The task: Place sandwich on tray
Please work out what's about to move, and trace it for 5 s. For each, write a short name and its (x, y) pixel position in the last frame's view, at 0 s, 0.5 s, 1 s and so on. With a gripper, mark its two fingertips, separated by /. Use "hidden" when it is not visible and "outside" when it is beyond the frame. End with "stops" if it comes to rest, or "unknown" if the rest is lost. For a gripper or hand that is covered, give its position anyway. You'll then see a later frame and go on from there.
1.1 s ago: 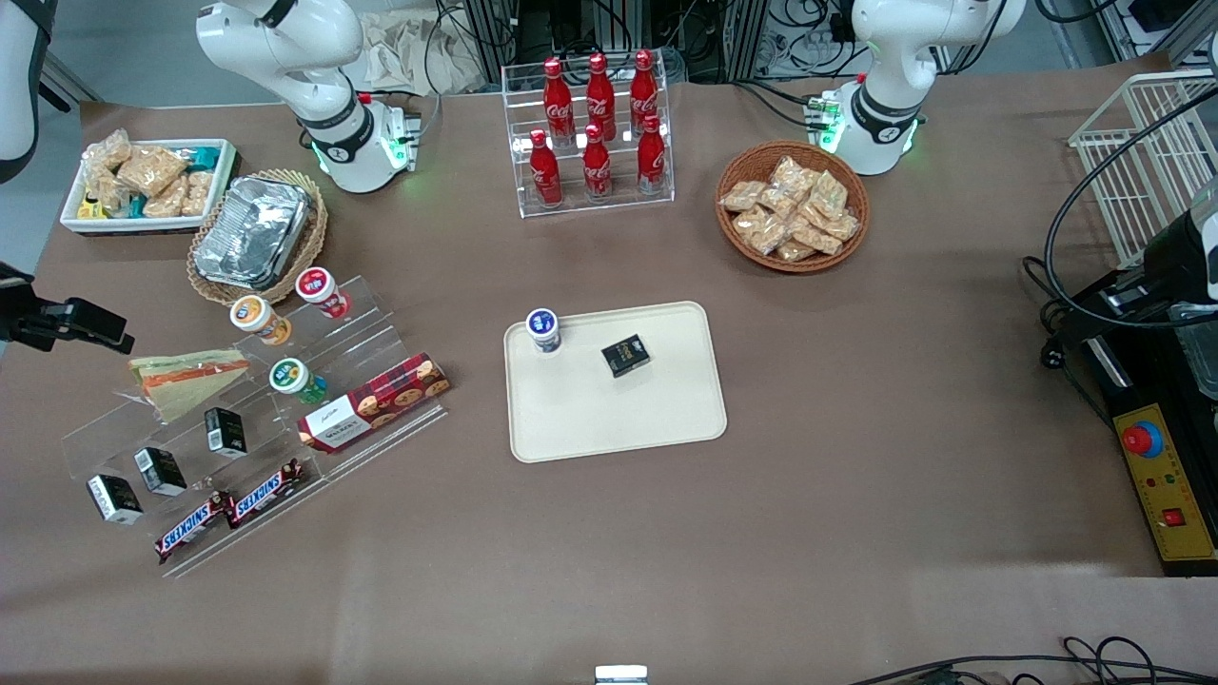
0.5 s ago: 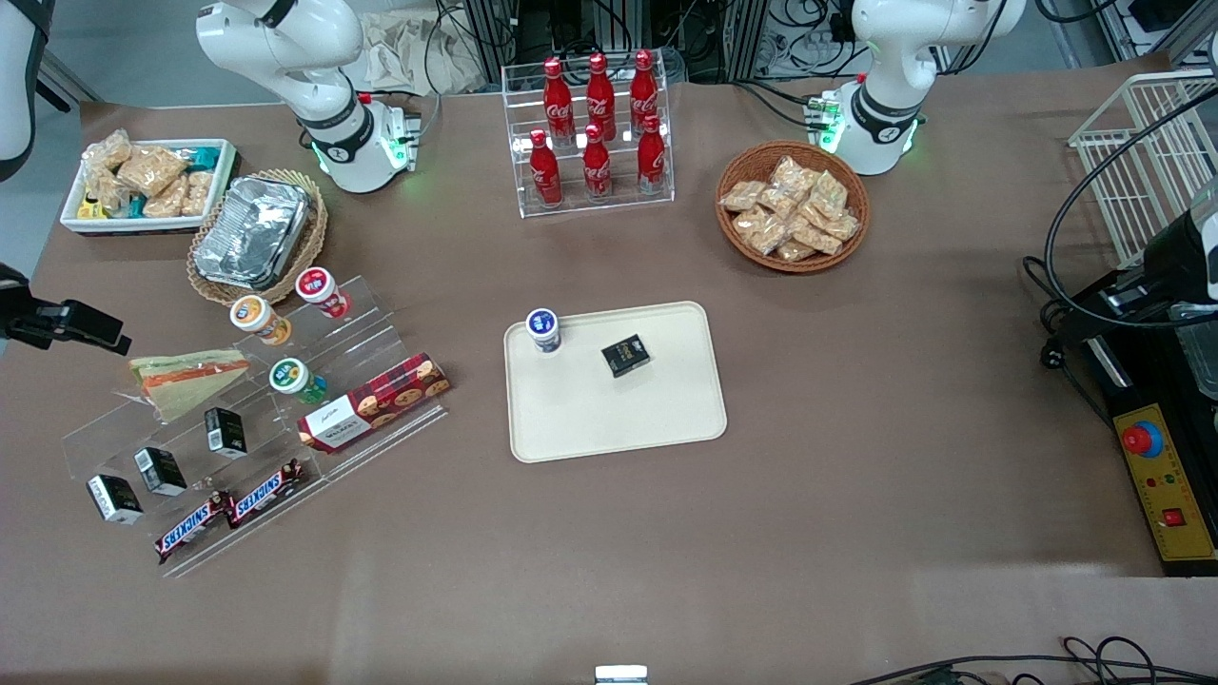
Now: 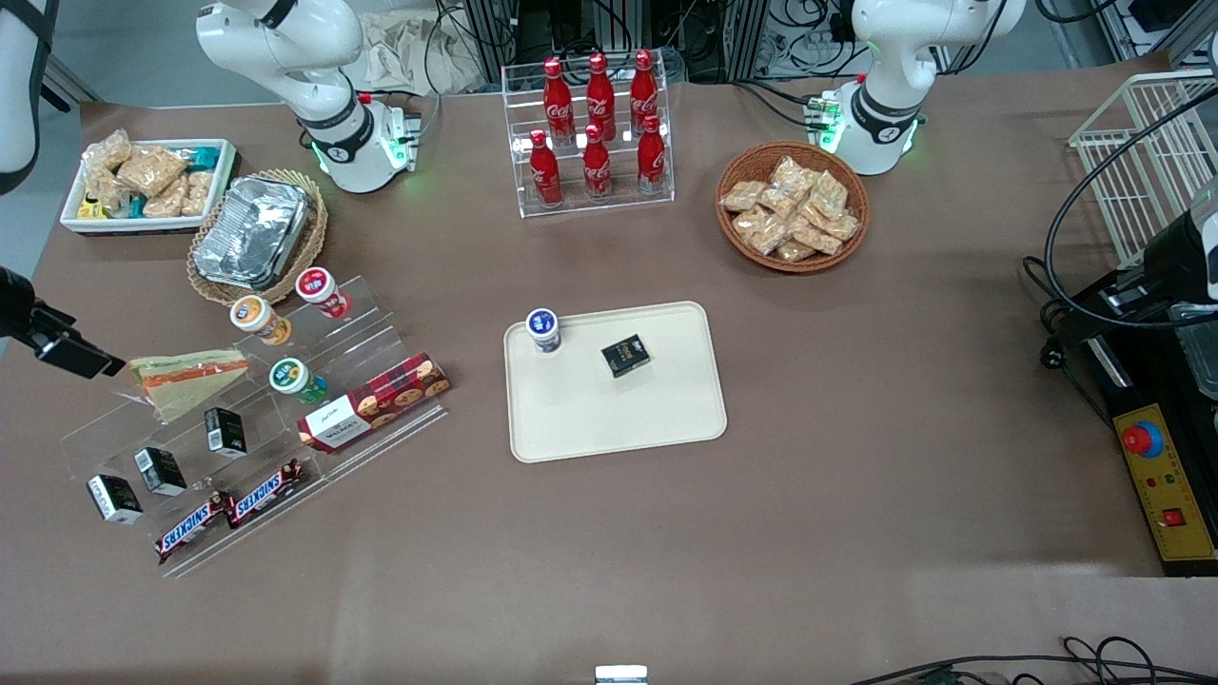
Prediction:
wrapped triangular sandwich: (186, 381) (186, 381) (186, 381) (186, 381) (186, 381) (186, 383) (203, 391) (230, 402) (352, 389) (515, 389) (588, 403)
gripper: (73, 328)/(118, 367) (66, 339)/(94, 389) (95, 365)/(115, 416) (128, 362)/(146, 412) (156, 367)/(173, 415) (175, 376)/(184, 400) (117, 394)/(125, 411) (150, 400)/(165, 403) (345, 375)/(361, 368) (502, 373)/(513, 362) (584, 414)/(589, 403)

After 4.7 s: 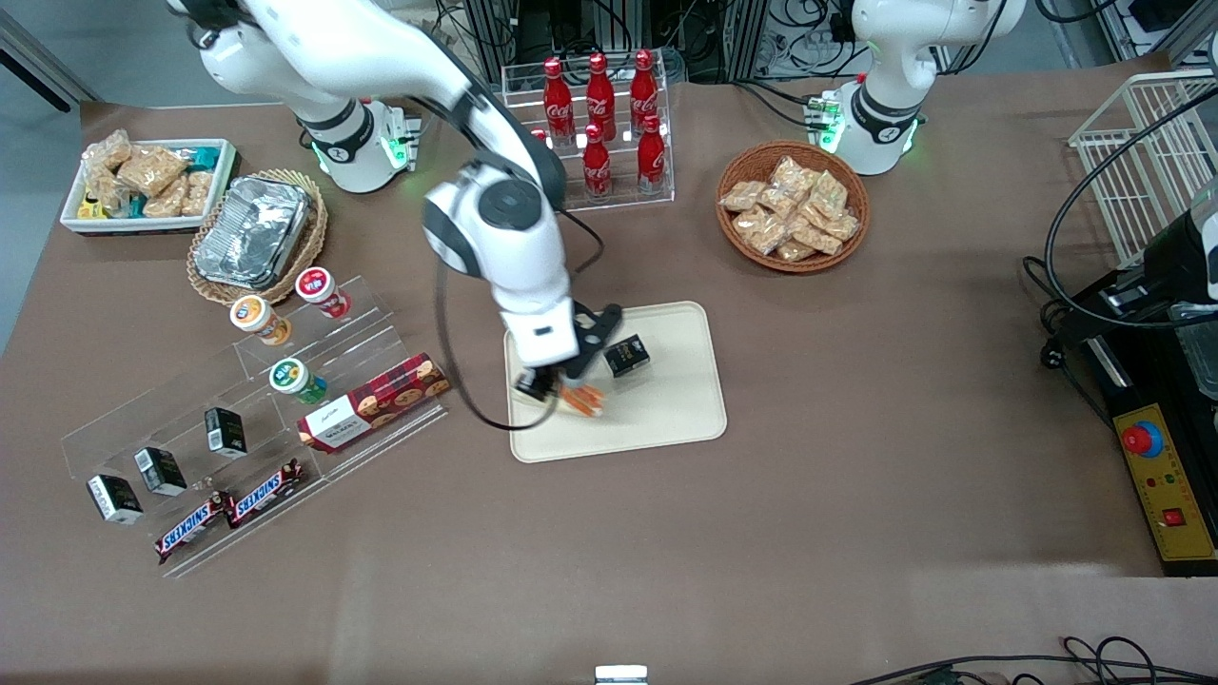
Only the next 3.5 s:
wrapped triangular sandwich: (580, 400) (594, 405) (605, 408) stops
gripper: (555, 396)/(563, 385) (591, 415)/(594, 404) (604, 415)/(607, 404) (610, 417)/(613, 406) (608, 427)/(619, 390) (590, 429)/(614, 388) (444, 426)/(495, 388) (244, 432)/(315, 410)

